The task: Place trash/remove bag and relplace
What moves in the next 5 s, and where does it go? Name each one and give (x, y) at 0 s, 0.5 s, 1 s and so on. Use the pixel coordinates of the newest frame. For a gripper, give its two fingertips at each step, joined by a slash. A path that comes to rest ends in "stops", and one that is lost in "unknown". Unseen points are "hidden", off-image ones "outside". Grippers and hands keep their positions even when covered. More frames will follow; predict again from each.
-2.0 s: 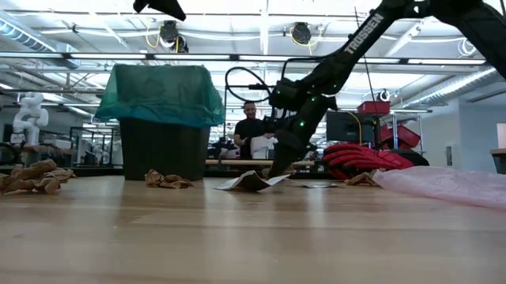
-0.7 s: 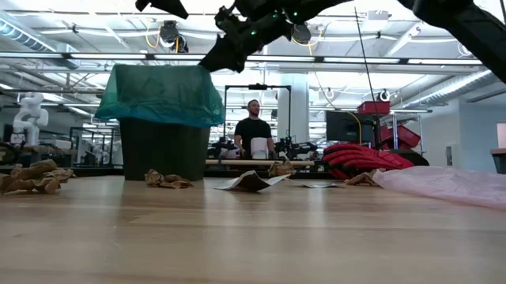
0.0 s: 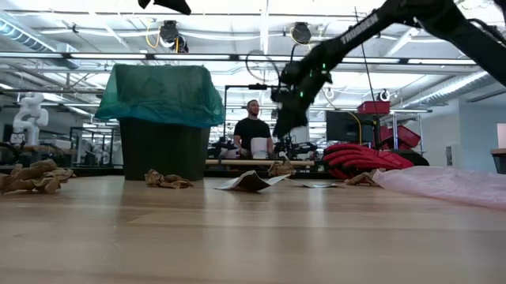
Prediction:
crumpled brown paper ball: (281, 169) (289, 169) (290, 156) (261, 101) hidden hidden hidden hidden hidden hidden hidden
crumpled brown paper: (364, 178) (364, 178) (364, 178) (364, 178) (364, 178) (364, 178) (364, 178) (364, 178) (356, 171) (325, 138) (293, 105)
robot's left gripper: (189, 13)/(189, 13) (189, 14)/(189, 14) (187, 16)/(187, 16) (188, 15)/(188, 15) (188, 15)/(188, 15) (189, 14)/(189, 14) (186, 18)/(186, 18) (184, 28)/(184, 28) (184, 30)/(184, 30) (148, 49)/(148, 49) (125, 84)/(125, 84)
robot's right gripper: (274, 136)/(280, 140) (281, 172)/(287, 172) (284, 169)/(285, 169) (250, 105)/(250, 105) (203, 43)/(203, 43) (193, 35)/(196, 39) (255, 67)/(254, 72) (343, 143)/(341, 150) (366, 184)/(368, 187) (335, 167)/(335, 167) (278, 100)/(278, 100)

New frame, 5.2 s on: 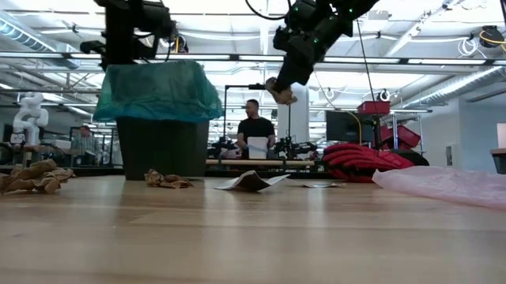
black trash bin with green liner: (161, 119) (180, 119) (199, 119) (215, 119) stops
robot's left gripper: (123, 97)/(123, 97) (163, 98)/(163, 98) (185, 91)/(185, 91) (191, 76)/(191, 76) (176, 43)/(176, 43) (171, 41)/(171, 41) (171, 43)/(171, 43) (170, 43)/(170, 43) (168, 46)/(168, 46) stops
robot's right gripper: (273, 92)/(273, 92) (258, 72)/(258, 72) (237, 50)/(237, 50) (232, 37)/(236, 47) (303, 95)/(296, 104) (284, 143)/(286, 140) (291, 186)/(297, 174) (288, 173)/(288, 172) (334, 185)/(333, 183) (346, 193)/(345, 180) (340, 194)/(340, 194)

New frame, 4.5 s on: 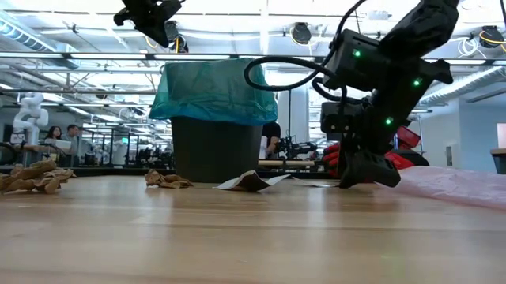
flat white paper scrap: (318, 183) (316, 182) (317, 183) (317, 183) (317, 182) (302, 141) (289, 56) (240, 21) hidden hidden hidden
robot's left gripper: (168, 46)/(168, 46) (166, 47)/(166, 47) (166, 48)/(166, 48) (165, 49)/(165, 49) (165, 49)/(165, 49) (165, 50)/(165, 50) (164, 50)/(164, 50) (166, 49)/(166, 49) (164, 51)/(164, 51) (163, 52)/(163, 52) (160, 68)/(160, 68)
robot's right gripper: (346, 193)/(345, 180) (340, 194)/(340, 194) (315, 118)/(315, 118) (302, 133)/(305, 132) (293, 184)/(301, 174) (290, 172)/(290, 172) (282, 29)/(282, 29) outside (215, 36)/(222, 42) (289, 60)/(281, 71) (266, 119)/(262, 121)

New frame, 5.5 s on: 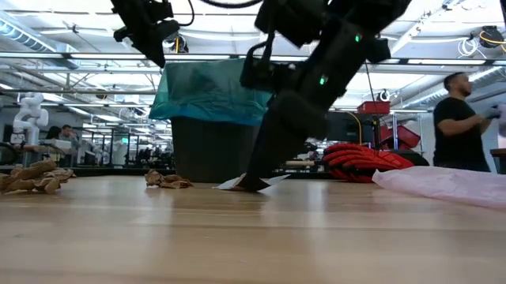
black trash bin with green liner: (215, 119) (215, 119) (215, 119) (215, 119) (215, 119) (219, 120) (227, 121) (232, 122) stops
bent white and brown paper: (251, 182) (232, 158) (210, 62) (229, 31) hidden hidden hidden hidden hidden hidden hidden
crumpled brown paper: (167, 180) (167, 180) (167, 180) (167, 180) (167, 180) (167, 180) (167, 180) (166, 177) (162, 160) (157, 143) (177, 120)
robot's left gripper: (165, 66)/(165, 66) (168, 65)/(168, 65) (173, 58)/(173, 58) (177, 51)/(177, 51) (187, 47)/(187, 47) (175, 67)/(175, 67) (157, 129)/(157, 129) (166, 156)/(161, 156) (153, 187)/(143, 190) (142, 167)/(142, 167) (159, 76)/(159, 76)
robot's right gripper: (246, 179)/(250, 174) (242, 183)/(242, 183) (231, 24)/(231, 24) (243, 29)/(243, 29) (243, 41)/(247, 44) (272, 23)/(274, 30) (294, 29)/(292, 38) (295, 26)/(292, 35) (295, 26)/(293, 36) (297, 28)/(294, 37) (300, 30)/(296, 39)

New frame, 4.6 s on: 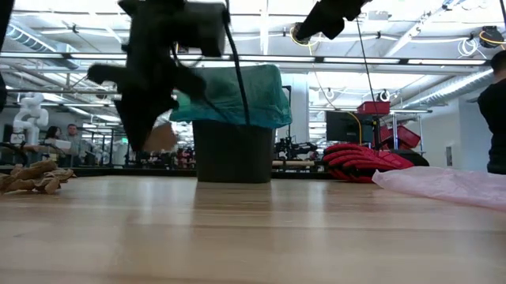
crumpled brown paper: (157, 140) (183, 115) (209, 90) (235, 65) hidden hidden hidden hidden hidden hidden hidden
robot's left gripper: (138, 150)/(138, 150) (173, 58)/(173, 58) (214, 42)/(214, 42) (229, 71)/(232, 72) (210, 63)/(214, 63) (147, 66)/(149, 66) (79, 98)/(79, 98) (40, 150)/(40, 150) (28, 160)/(33, 166) (29, 168)/(34, 178) (27, 185)/(28, 187)
robot's right gripper: (299, 30)/(295, 39) (299, 29)/(295, 38) (292, 23)/(289, 31) (290, 26)/(287, 33) (291, 28)/(289, 35) (305, 42)/(301, 48) (321, 63)/(316, 69) (320, 65)/(317, 69) (320, 61)/(316, 65) (321, 62)/(317, 67) (325, 66)/(321, 70)

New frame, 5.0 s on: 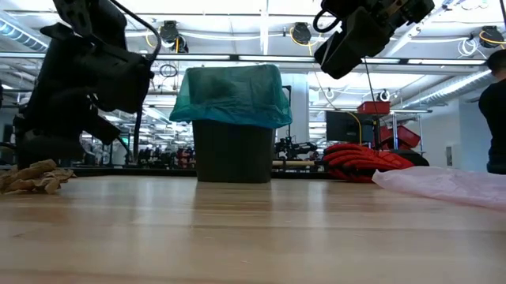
small brown paper scrap: hidden (151, 82) (198, 45) hidden hidden hidden hidden hidden hidden hidden hidden
large crumpled brown paper: (35, 178) (35, 178) (35, 178) (35, 178) (35, 178) (35, 178) (34, 179) (33, 181) (62, 177) (143, 138) (232, 58)
robot's left gripper: (27, 185)/(28, 187) (115, 129)/(115, 129) (212, 20)/(212, 20) (237, 65)/(237, 65) (231, 60)/(232, 59) (134, 53)/(134, 53) (63, 114)/(63, 114) (43, 156)/(52, 156) (37, 200)/(48, 201) (174, 127)/(174, 127) (229, 51)/(229, 51)
robot's right gripper: (325, 66)/(321, 70) (324, 67)/(321, 71) (315, 59)/(312, 62) (312, 57)/(310, 60) (314, 59)/(312, 61) (313, 62)/(311, 64) (317, 63)/(314, 65) (322, 59)/(319, 62) (324, 57)/(321, 59) (322, 56)/(319, 58) (315, 50)/(312, 52)

